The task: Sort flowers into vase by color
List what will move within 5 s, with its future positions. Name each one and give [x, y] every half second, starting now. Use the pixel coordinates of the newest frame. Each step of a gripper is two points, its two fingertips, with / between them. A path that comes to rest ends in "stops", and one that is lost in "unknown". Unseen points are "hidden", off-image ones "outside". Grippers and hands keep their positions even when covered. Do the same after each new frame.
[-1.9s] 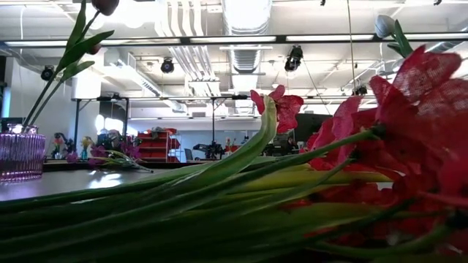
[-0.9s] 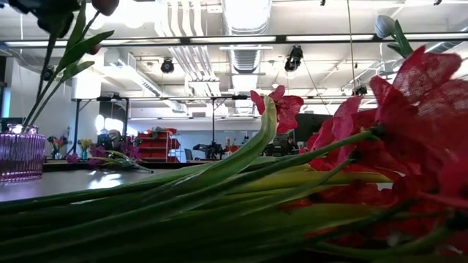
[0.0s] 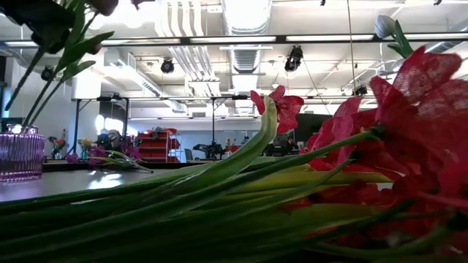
purple ribbed glass vase: [19, 154] [19, 154] [44, 154] [68, 154] [73, 154] stops
dark purple tulip: [72, 57] [72, 57] [93, 65] [113, 67] [118, 65] stops
dark purple tulip: [58, 85] [58, 85] [75, 83] [90, 78] [91, 76] stops
purple flower bunch: [67, 20] [79, 40] [93, 47] [99, 47] [89, 51] [93, 56] [99, 58] stops
left gripper: [73, 20]/[63, 25] [81, 39]/[71, 44] [99, 49]/[88, 52] [110, 56]/[103, 48] [75, 47]/[69, 22] outside outside [168, 54]/[124, 43] [154, 103]/[120, 96] [139, 151]/[116, 149] outside

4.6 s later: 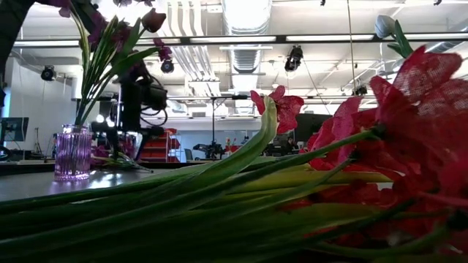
purple ribbed glass vase: [73, 154] [73, 154] [72, 154] [72, 154] [72, 154] [72, 154] [71, 154] [68, 154] [86, 155] [96, 155] [93, 154]
dark purple tulip: [95, 76] [95, 76] [95, 76] [94, 76] [94, 76] [94, 76] [93, 76] [91, 78] [100, 80] stops
purple flower bunch: [112, 159] hidden hidden hidden hidden hidden [101, 30] [103, 37] [112, 42] [114, 44] [109, 44]
left gripper: [136, 161]/[116, 159] outside outside outside outside outside [106, 14]/[94, 17] [104, 32]/[92, 36] [115, 34]/[104, 40] [116, 35]/[104, 40] [102, 38]/[91, 42]

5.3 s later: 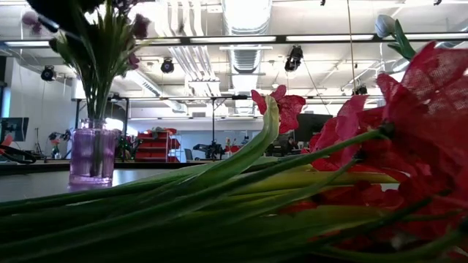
purple ribbed glass vase: [92, 154] [59, 148] [57, 153] stops
dark purple tulip: [116, 72] [101, 75] [95, 70] stops
dark purple tulip: [101, 77] [79, 80] [75, 77] stops
purple flower bunch: [88, 61] [79, 61] [73, 51] [77, 50] stops
purple flower bunch: [107, 45] [95, 53] [95, 44] stops
light blue tulip: hidden hidden hidden hidden hidden hidden hidden hidden [406, 4] [408, 12] [409, 19]
red flower bunch: [306, 179] [306, 179] [306, 179] [306, 179] [306, 179] [306, 179] [306, 179] [297, 180] stops
left gripper: [94, 38]/[82, 41] [85, 35]/[75, 38] [85, 38]/[69, 45] outside outside outside outside outside outside outside outside

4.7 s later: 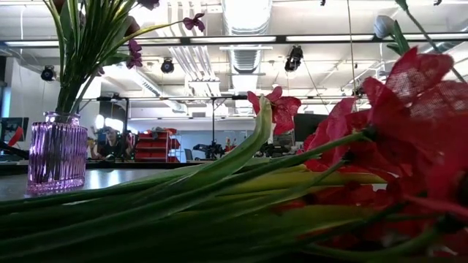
purple flower bunch: [95, 42] [95, 42] [95, 42] [94, 42] [82, 33] [77, 29] stops
light blue tulip: [409, 16] [409, 22] [408, 29] [400, 39] stops

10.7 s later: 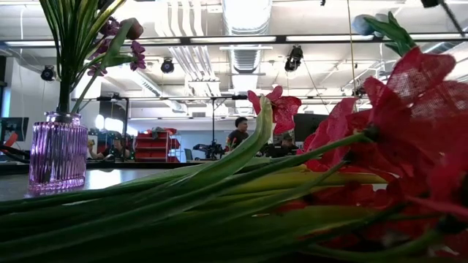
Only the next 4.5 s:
light blue tulip: [404, 50] [404, 51] [396, 60] [399, 55] [407, 43] [410, 39] [408, 43] [406, 47] stops
light blue tulip: [399, 41] [399, 41] [399, 41] [399, 41] [404, 33] [405, 30] [402, 33] [398, 36] stops
red flower bunch: [445, 7] [401, 16] [401, 35] [401, 28] [407, 30] [411, 35] [411, 38] [411, 41] stops
right gripper: outside [395, 15]/[399, 20] [402, 34]/[407, 39] [397, 29]/[402, 35] [409, 29]/[415, 35] outside outside outside outside outside

